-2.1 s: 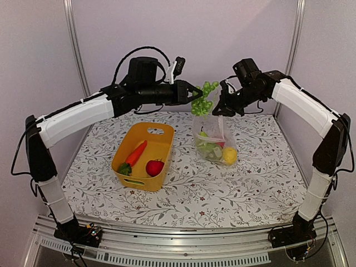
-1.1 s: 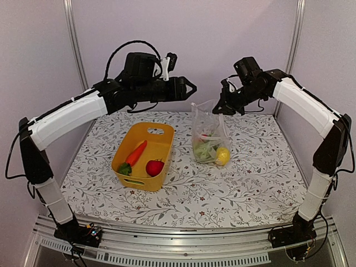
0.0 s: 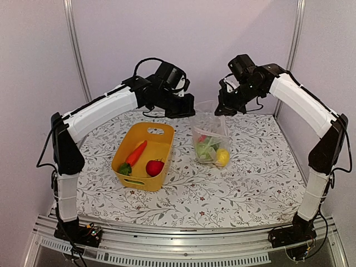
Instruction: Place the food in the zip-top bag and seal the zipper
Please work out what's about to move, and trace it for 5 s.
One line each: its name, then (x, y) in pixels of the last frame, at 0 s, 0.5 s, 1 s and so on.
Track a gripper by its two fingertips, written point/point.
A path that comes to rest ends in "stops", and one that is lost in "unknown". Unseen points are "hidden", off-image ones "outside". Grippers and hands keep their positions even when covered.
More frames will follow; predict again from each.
clear zip-top bag: (211, 135) (217, 121) (216, 126) (228, 126) (236, 124) (228, 132) (221, 135) (213, 138) (212, 138) (213, 134) (215, 133)
green grape bunch: (204, 149) (219, 137) (219, 142) (234, 141) (241, 141) (238, 144) (233, 146) (225, 147) stops
red tomato: (155, 168) (155, 168) (155, 168) (155, 168) (155, 168) (155, 152) (166, 111) (195, 112) (201, 140) (204, 137) (209, 134)
robot's left gripper: (194, 114)/(194, 114) (201, 94)/(209, 92) (148, 108)/(163, 106) (139, 154)/(156, 156) (147, 170)/(163, 173) (146, 161)/(160, 164) (154, 112)/(169, 112) (190, 121)/(205, 123) (182, 99)/(204, 101) (133, 134)/(150, 135) (130, 154)/(147, 159)
robot's right gripper: (216, 114)/(216, 114) (237, 110)/(237, 110) (229, 112)/(229, 112) (241, 96)/(241, 96) (237, 110)/(237, 110) (227, 111)/(227, 111) (217, 116)/(217, 116) (207, 113)/(207, 113) (208, 113)/(208, 113) (217, 107)/(217, 107) (220, 109)/(220, 109)

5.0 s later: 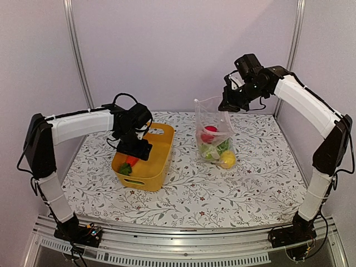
clear zip-top bag: (215, 132) (218, 133) (220, 135) (219, 135) (213, 135) (207, 136) (208, 137) (215, 124) (225, 113) (223, 128) (222, 139)
green grape bunch: (222, 146) (222, 148) (222, 148) (222, 149) (220, 150) (217, 150) (217, 150) (222, 141) (229, 130) (232, 142) (233, 151)
red tomato: (209, 134) (212, 135) (213, 135) (213, 136) (209, 137) (204, 138) (204, 138) (207, 128) (213, 117) (215, 129) (216, 138)
orange carrot with green leaves: (133, 157) (133, 157) (133, 158) (136, 140) (151, 104) (182, 95) (201, 131) (207, 133) (217, 120) (219, 137) (220, 151)
robot's left gripper: (130, 154)/(147, 159) (133, 153)/(147, 160) (130, 152)/(143, 157) (138, 147)/(145, 148) (151, 98)/(157, 97) (187, 65)/(191, 64) (192, 82)/(207, 83) (151, 78)/(168, 77) (122, 138)/(140, 138) (125, 158)/(141, 160) (135, 164)/(153, 158)
robot's right gripper: (220, 109)/(220, 109) (225, 113)/(225, 113) (229, 120)/(229, 120) (229, 119)/(229, 119) (220, 113)/(220, 113) (208, 113)/(208, 113) (210, 113)/(210, 113) (220, 102)/(220, 102) (233, 102)/(233, 102) (219, 117)/(219, 117) (218, 121)/(218, 121)

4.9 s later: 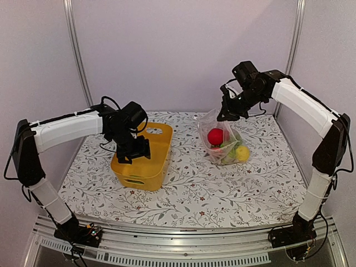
green grape bunch: (234, 150) (231, 153) (229, 155) (227, 158) (226, 162) stops
red tomato: (216, 137) (215, 140) (214, 142) (214, 144) stops
orange carrot with green leaves: (220, 150) (220, 153) (220, 156) (217, 157) stops
green cucumber: (135, 180) (136, 180) (137, 180) (139, 179) (143, 176) (146, 175) (149, 173) (151, 172) (151, 172) (149, 172) (148, 166)
robot's left gripper: (133, 162)/(150, 158) (135, 173)/(150, 164) (137, 182)/(149, 172) (144, 157)/(157, 150) (140, 160)/(154, 153) (136, 177)/(150, 168) (141, 173)/(152, 166) (141, 162)/(151, 158) (144, 159)/(156, 157) (145, 166)/(155, 166) (144, 167)/(150, 166)
robot's right gripper: (219, 120)/(219, 120) (221, 122)/(221, 122) (225, 119)/(225, 119) (227, 118)/(227, 118) stops

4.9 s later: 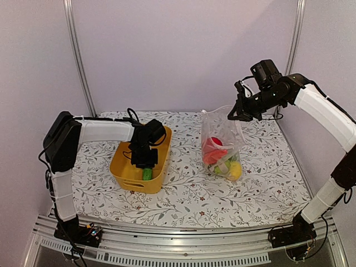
clear zip-top bag: (222, 142) (222, 142) (220, 142) (219, 143) (218, 148) (219, 154) (217, 161) (220, 158) (219, 156) (216, 157) (212, 156)
green grape bunch: (225, 163) (225, 163) (225, 163) (223, 165) (220, 173) (218, 183) (214, 192) (215, 190) (214, 188) (212, 188) (208, 187)
red tomato: (214, 146) (213, 146) (212, 146) (210, 146) (206, 152) (202, 160) (199, 171) (201, 169) (201, 167) (199, 169) (195, 169)
orange carrot with green leaves: (215, 157) (214, 157) (213, 156) (211, 156) (211, 163) (213, 173) (215, 181) (221, 172) (222, 170) (222, 166) (220, 165)
green cucumber: (147, 172) (152, 126) (192, 75) (217, 98) (219, 122) (219, 150) (218, 164) (223, 160) (224, 159) (220, 156) (217, 156)
robot's left gripper: (145, 167)/(151, 167) (150, 116)/(156, 115) (191, 64)/(195, 64) (219, 88)/(222, 90) (209, 90)/(222, 96) (183, 105)/(192, 119) (197, 139)/(202, 151) (205, 139)/(205, 140) (202, 136)/(203, 136) (200, 135)/(200, 136) (198, 136)/(198, 136)
robot's right gripper: (229, 118)/(229, 118) (228, 118)/(228, 118) (224, 118)/(224, 118) (225, 116)/(225, 116) (226, 117)/(226, 117) (226, 122)/(226, 122) (221, 134)/(221, 134) (220, 118)/(226, 119) (215, 124)/(220, 124) (207, 134)/(213, 132) (204, 121)/(210, 119)

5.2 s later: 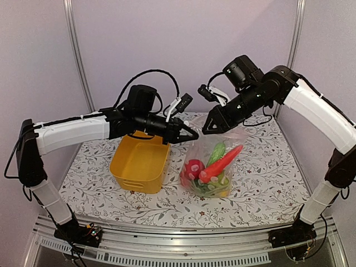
clear zip-top bag: (211, 156) (210, 158) (209, 160) (208, 160) (208, 160) (208, 159) (207, 159) (205, 160) (203, 160) stops
green grape bunch: (207, 187) (206, 188) (205, 189) (204, 189) (204, 189) (204, 189) (204, 190) (201, 190) (199, 191) stops
red tomato: (194, 169) (193, 170) (192, 170) (192, 171) (191, 171) (191, 172) (190, 172) (188, 173) (186, 174) stops
orange carrot with green leaves: (218, 166) (216, 167) (215, 168) (216, 168) (216, 168) (215, 169) (215, 170) (213, 170) (211, 169) (210, 169) (208, 170)
green cucumber: (216, 156) (214, 157) (213, 157) (213, 157) (213, 157) (213, 158) (213, 159) (210, 159) (208, 159) stops
robot's left gripper: (197, 136)/(197, 136) (195, 137)/(195, 138) (189, 131)/(191, 136) (188, 126)/(189, 130) (187, 128)/(188, 133) (186, 128)/(186, 128) (184, 129)/(184, 129) (180, 131)/(180, 131) (176, 131)/(176, 131) stops
robot's right gripper: (204, 132)/(209, 130) (193, 132)/(199, 129) (194, 131)/(194, 131) (194, 132)/(194, 132) (195, 132)/(195, 132) (195, 131)/(196, 130) (189, 116)/(196, 111) (179, 124)/(183, 119) (174, 130)/(177, 125) (173, 125)/(174, 123) (171, 129)/(175, 122)

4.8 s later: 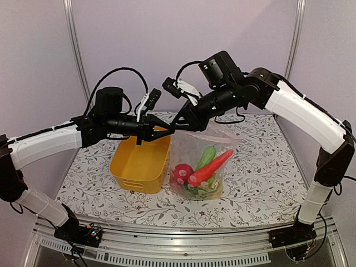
clear zip-top bag: (200, 160) (200, 160) (200, 161) (200, 161) (199, 160) (196, 159) (193, 155) (190, 152) (191, 154) (192, 155) (196, 151)
green grape bunch: (196, 190) (196, 190) (196, 190) (196, 190) (195, 190) (193, 189) (190, 186) (187, 183) (187, 184) (187, 184) (187, 180)
red tomato: (183, 173) (183, 173) (183, 173) (183, 173) (182, 172) (181, 171) (178, 168) (174, 165) (174, 166) (175, 166) (177, 161)
orange carrot with green leaves: (208, 170) (208, 170) (208, 170) (208, 170) (207, 169) (205, 167) (201, 162) (197, 157) (198, 159) (199, 160) (201, 157)
green cucumber: (206, 159) (206, 159) (206, 160) (206, 159) (206, 160) (206, 161) (203, 160) (199, 157) (198, 157) (198, 157) (201, 157)
robot's left gripper: (174, 130)/(174, 130) (173, 131)/(173, 131) (171, 129)/(172, 133) (172, 131)/(172, 131) (169, 128)/(169, 128) (164, 125)/(164, 125) (158, 123)/(158, 123) (157, 121)/(157, 121) (162, 125)/(162, 125) stops
robot's right gripper: (171, 127)/(174, 123) (171, 129)/(173, 126) (171, 129)/(171, 128) (173, 127)/(174, 126) (189, 128)/(190, 127) (220, 132)/(221, 131) (242, 137)/(245, 134) (220, 115)/(228, 107) (194, 127)/(201, 119) (188, 131)/(192, 126) (189, 128)/(189, 128)

